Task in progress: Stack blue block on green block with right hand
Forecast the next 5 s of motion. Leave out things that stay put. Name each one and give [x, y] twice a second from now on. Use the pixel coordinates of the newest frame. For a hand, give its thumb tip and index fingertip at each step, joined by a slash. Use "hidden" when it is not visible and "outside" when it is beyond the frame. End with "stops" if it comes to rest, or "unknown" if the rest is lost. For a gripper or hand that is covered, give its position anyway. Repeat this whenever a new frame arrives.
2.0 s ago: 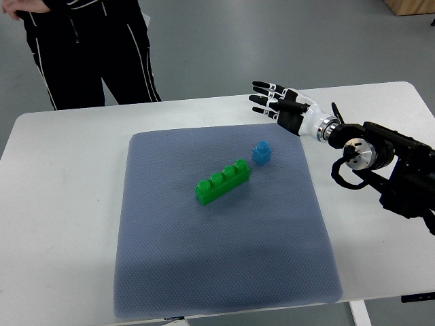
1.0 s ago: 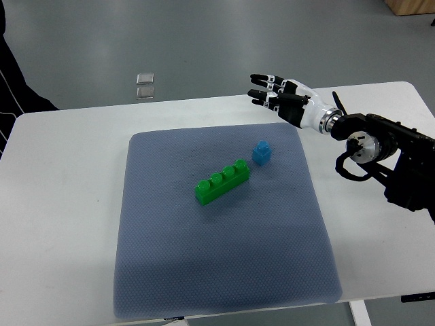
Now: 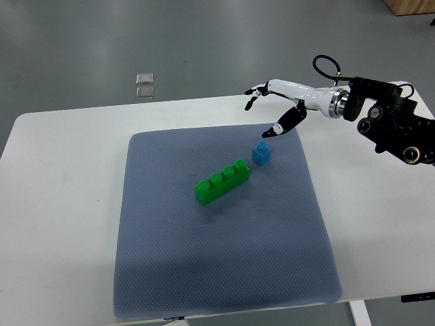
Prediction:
small blue block: [262, 153] [262, 153] [262, 153] [262, 153] [262, 153] [262, 153] [261, 153] [259, 152] [253, 153] [246, 156] [239, 158]
right robot hand: [262, 136]/[246, 109] [277, 145]/[258, 124] [268, 155]/[249, 135] [265, 158]/[248, 144] [267, 158]/[251, 145] [267, 156]/[252, 145] [266, 155]/[252, 146] [264, 154]/[251, 146] [258, 156]/[244, 149] [251, 159]/[236, 152] [245, 162]/[228, 155]

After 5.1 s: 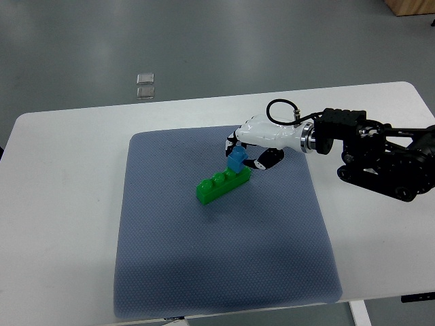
small blue block: [237, 159] [232, 162] [232, 164] stops
right robot hand: [243, 162]/[227, 156] [238, 167]/[221, 161] [237, 169]/[221, 163] [240, 173]/[224, 167] [239, 175]/[223, 169] [239, 177]/[221, 170] [241, 177]/[221, 168] [243, 179]/[220, 165] [249, 167]/[225, 149] [258, 145]/[235, 127] [266, 122]/[245, 104]

